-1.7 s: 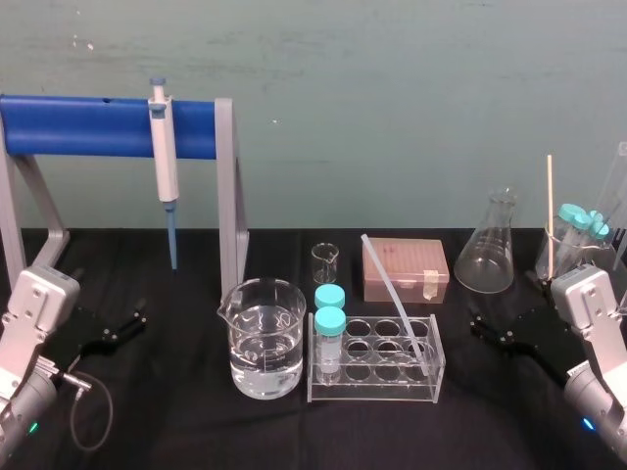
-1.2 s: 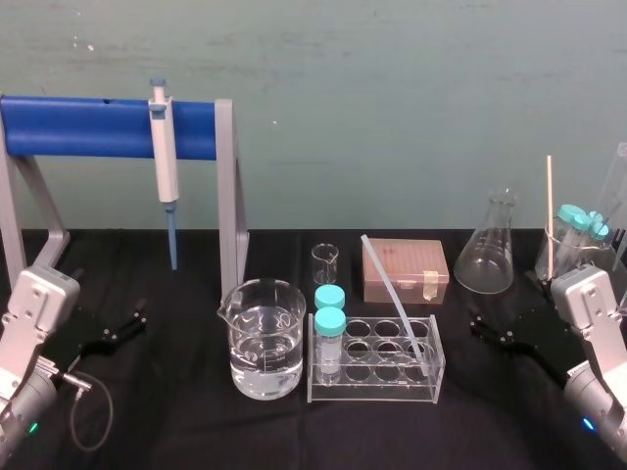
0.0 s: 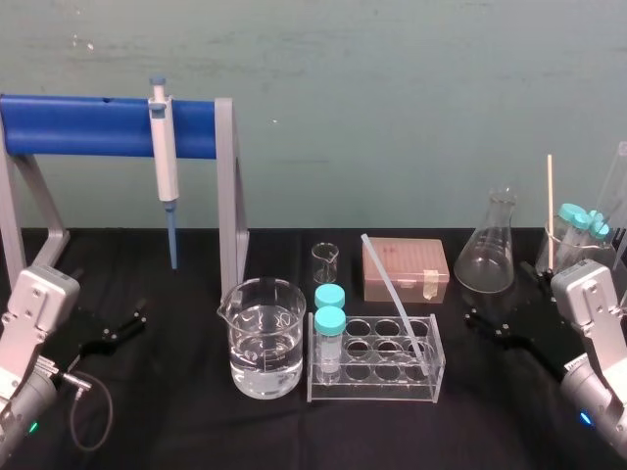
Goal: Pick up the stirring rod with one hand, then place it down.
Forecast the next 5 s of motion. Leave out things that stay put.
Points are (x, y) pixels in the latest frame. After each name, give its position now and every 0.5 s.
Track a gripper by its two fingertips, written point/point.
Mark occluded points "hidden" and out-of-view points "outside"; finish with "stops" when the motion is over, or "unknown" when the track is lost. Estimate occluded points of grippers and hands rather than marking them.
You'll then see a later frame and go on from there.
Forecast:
translucent white stirring rod: (396, 305) (396, 305) (396, 305) (396, 305) (396, 305) (396, 305) (396, 305) (396, 305) (396, 305) (396, 305) (400, 284)
robot's right gripper: (465, 295)/(518, 266) (410, 285)/(459, 246) (379, 281)/(424, 239) (370, 274)/(410, 236) (360, 271)/(396, 238) (353, 281)/(387, 250) (353, 282)/(386, 251) (357, 276)/(381, 254) (367, 270)/(375, 262) (371, 268)/(374, 265) (377, 250)/(381, 247)

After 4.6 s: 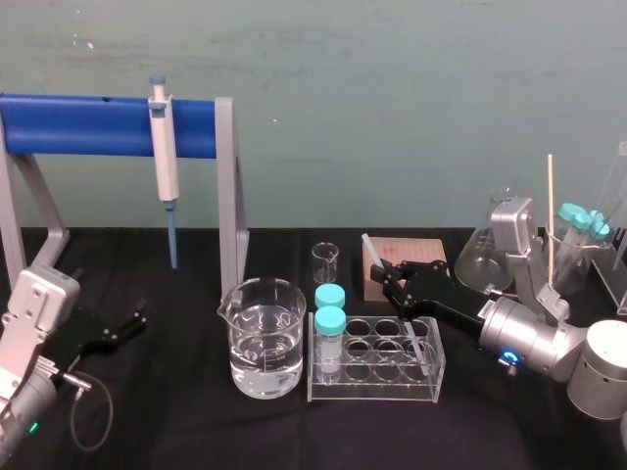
translucent white stirring rod: (396, 305) (402, 279) (413, 247) (434, 249) (440, 250) stops
robot's right gripper: (371, 268)/(374, 265) (380, 240)/(384, 237) (394, 210)/(398, 207) (421, 213)/(426, 210) (434, 213)/(439, 210) stops

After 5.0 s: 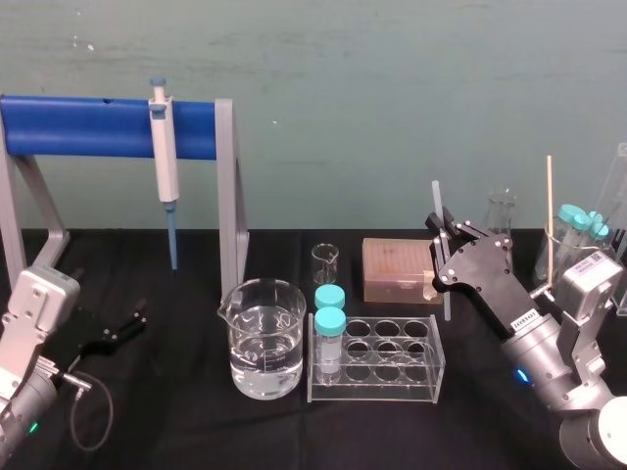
translucent white stirring rod: (442, 251) (442, 251) (442, 251) (420, 254) (404, 263) (404, 274) (403, 279) (399, 283) (399, 304) stops
robot's right gripper: (432, 213)/(437, 210) (432, 213)/(437, 210) (432, 213)/(437, 210) (405, 217)/(410, 214) (392, 227)/(397, 223) (392, 239)/(396, 236) (393, 241)/(397, 238) (385, 242)/(401, 231) (373, 248)/(410, 224) (385, 233)/(434, 208) (448, 243)/(499, 245)

